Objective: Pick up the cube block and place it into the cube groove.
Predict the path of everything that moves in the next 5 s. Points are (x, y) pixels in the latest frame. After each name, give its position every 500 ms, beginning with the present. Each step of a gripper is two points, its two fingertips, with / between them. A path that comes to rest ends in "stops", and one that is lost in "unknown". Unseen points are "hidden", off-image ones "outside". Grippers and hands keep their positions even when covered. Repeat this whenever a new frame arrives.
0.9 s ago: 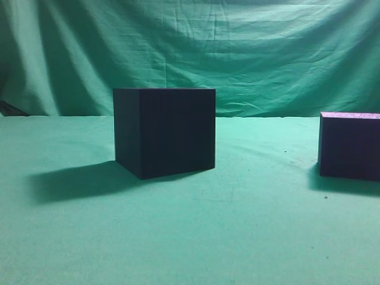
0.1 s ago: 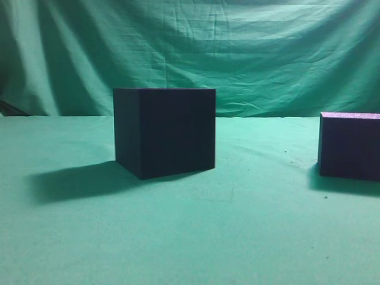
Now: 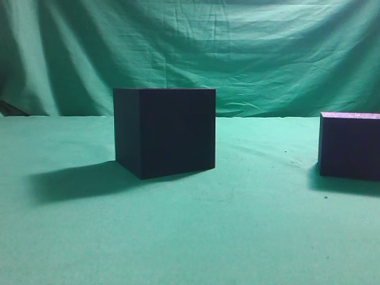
small purple cube block: (352, 146) (352, 146) (352, 146) (352, 146) (352, 146) (352, 146) (351, 137) (311, 101) (212, 45) (167, 38) (162, 54)
black robot gripper: outside outside outside outside (373, 59)/(353, 51) (361, 99)/(355, 91) (346, 139)/(356, 131) (302, 105)/(324, 99) (188, 42)/(241, 42) (137, 36)/(200, 36) (130, 53)/(193, 52)

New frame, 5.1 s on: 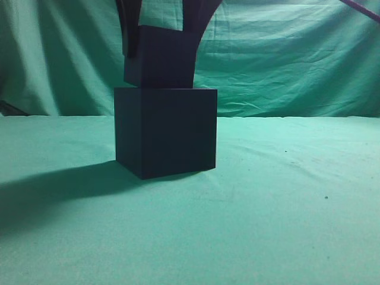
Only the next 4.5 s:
small purple cube block: (161, 58) (175, 77) (177, 87) hidden hidden hidden hidden hidden hidden hidden
large dark box with cube groove: (166, 131) (171, 131) stops
black robot gripper: (129, 57)/(192, 56) (145, 81)/(203, 74) (144, 91)/(202, 84) outside outside outside outside outside outside outside

